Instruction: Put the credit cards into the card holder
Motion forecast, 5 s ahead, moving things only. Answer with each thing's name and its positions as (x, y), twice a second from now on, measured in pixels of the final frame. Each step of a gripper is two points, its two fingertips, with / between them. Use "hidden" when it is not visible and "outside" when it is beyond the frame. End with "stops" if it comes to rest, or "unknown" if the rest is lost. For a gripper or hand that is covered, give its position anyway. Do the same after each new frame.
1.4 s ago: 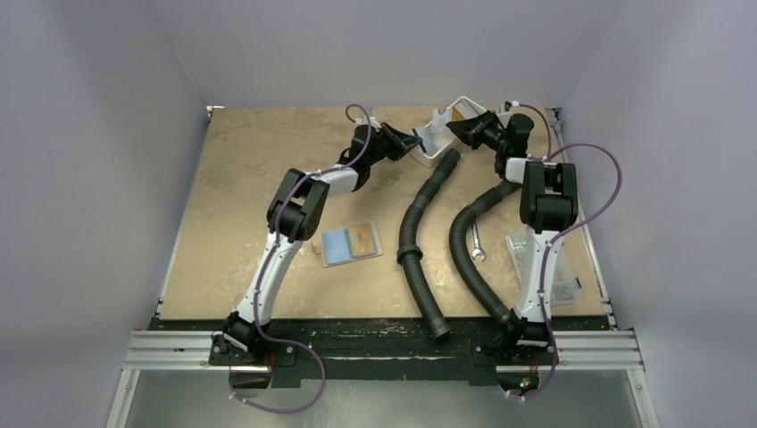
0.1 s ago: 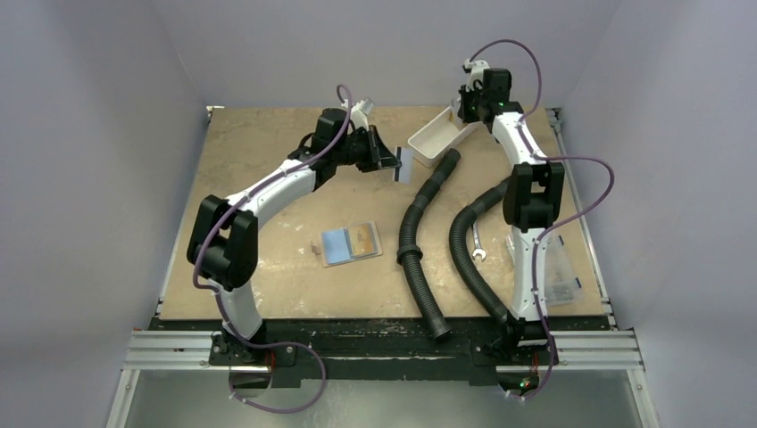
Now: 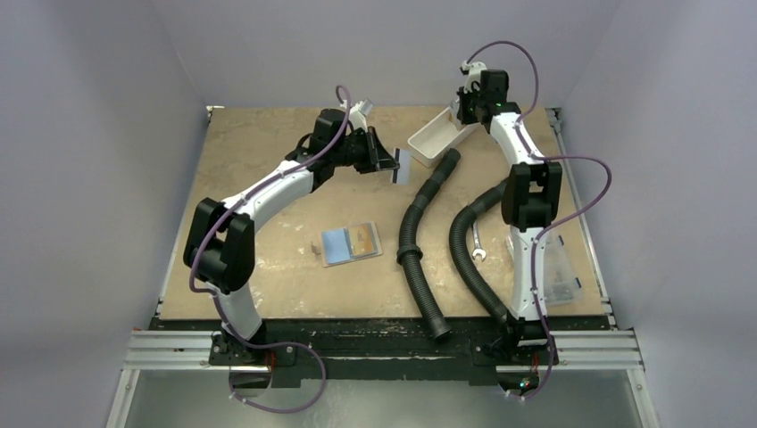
grey credit card with black stripe: (401, 167) (392, 169) (383, 172) (374, 175) (365, 173) (365, 181) (366, 201) (368, 231) (365, 246) (359, 246) (352, 245)
grey credit card with black stripe: (457, 110) hidden hidden hidden (499, 132) stops
robot's left gripper: (398, 165)/(398, 165) (392, 174)/(393, 174) (391, 175)/(391, 175) (371, 175)/(372, 174) (361, 173)/(361, 173) (360, 181)/(360, 180) (358, 201)/(361, 199) (334, 228)/(335, 227) (328, 245)/(328, 245) stops
robot's right gripper: (460, 116)/(460, 116) (464, 118)/(464, 118) (461, 117)/(477, 114) (415, 148)/(434, 148) (381, 186)/(383, 188) (374, 189)/(374, 189) (371, 202)/(371, 202) (373, 227)/(373, 227) (368, 246)/(368, 246) (362, 244)/(362, 244) (358, 245)/(358, 245)

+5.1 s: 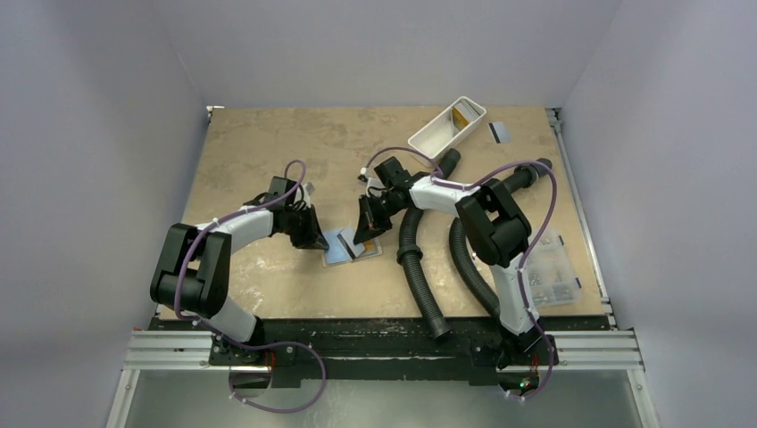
beige card holder with blue lining: (351, 244) (351, 244) (351, 244) (351, 244) (350, 244) (351, 245) (352, 245) (347, 248) (343, 250) stops
robot's left gripper: (326, 246)/(327, 246) (326, 246)/(327, 246) (326, 246)/(327, 246) (322, 248)/(323, 248) (323, 249)/(324, 249) (320, 247)/(323, 246) (325, 244)/(328, 243) (325, 252)/(326, 252) (324, 252)/(326, 251) (310, 232)/(319, 230) (309, 248)/(317, 246)
robot's right gripper: (355, 242)/(355, 242) (354, 240)/(354, 240) (349, 242)/(352, 243) (348, 244)/(358, 242) (338, 248)/(345, 246) (337, 250)/(354, 244) (365, 229)/(385, 227) (356, 232)/(374, 231) (330, 249)/(347, 246) (328, 253)/(341, 250) (332, 259)/(335, 259)

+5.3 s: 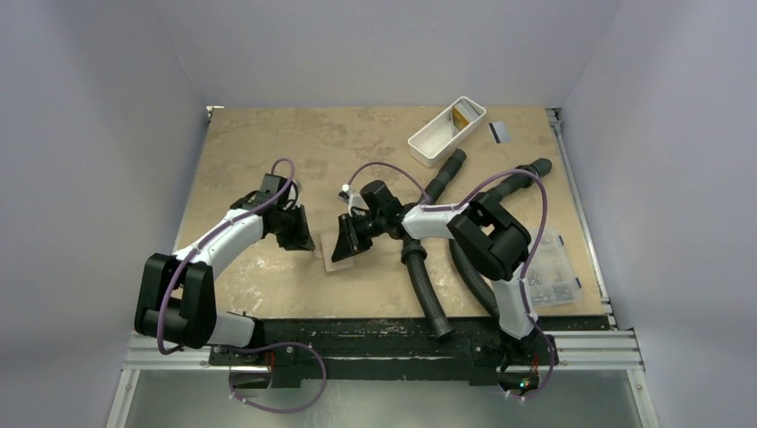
robot's left gripper: (310, 247)/(314, 246) (315, 246)/(316, 246) (321, 244)/(322, 244) (326, 245)/(327, 245) (327, 246)/(328, 246) (327, 246)/(328, 246) (329, 247)/(329, 247) (331, 248)/(332, 248) (336, 249)/(337, 249) (334, 252)/(334, 252) (330, 255)/(331, 255)

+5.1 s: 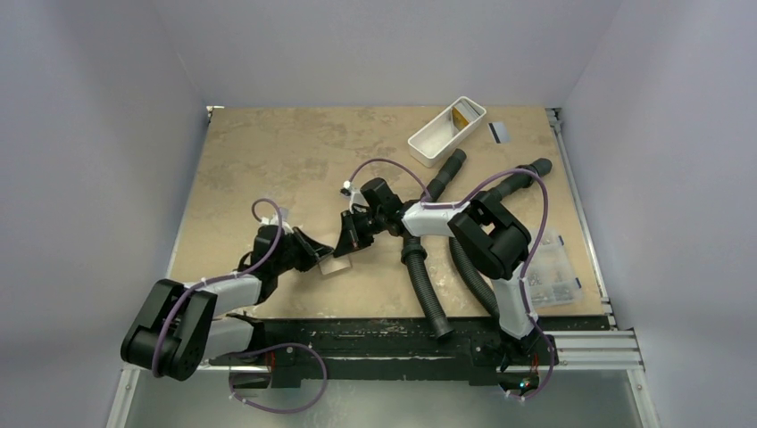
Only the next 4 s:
beige card holder with blue lining: (334, 255) (333, 255) (332, 255) (306, 266) (266, 283) (244, 290) stops
robot's left gripper: (330, 255)/(331, 255) (321, 247)/(328, 243) (307, 206)/(323, 201) (280, 177)/(301, 176) (269, 166)/(293, 166) (262, 162)/(287, 163) (265, 137)/(291, 137) (257, 137)/(286, 136) (222, 110)/(255, 111)
robot's right gripper: (336, 255)/(336, 255) (336, 254)/(336, 254) (332, 249)/(346, 244) (328, 251)/(343, 249) (282, 270)/(283, 269) (248, 277)/(252, 276) (319, 174)/(344, 166) (331, 231)/(357, 221) (441, 147)/(485, 139)

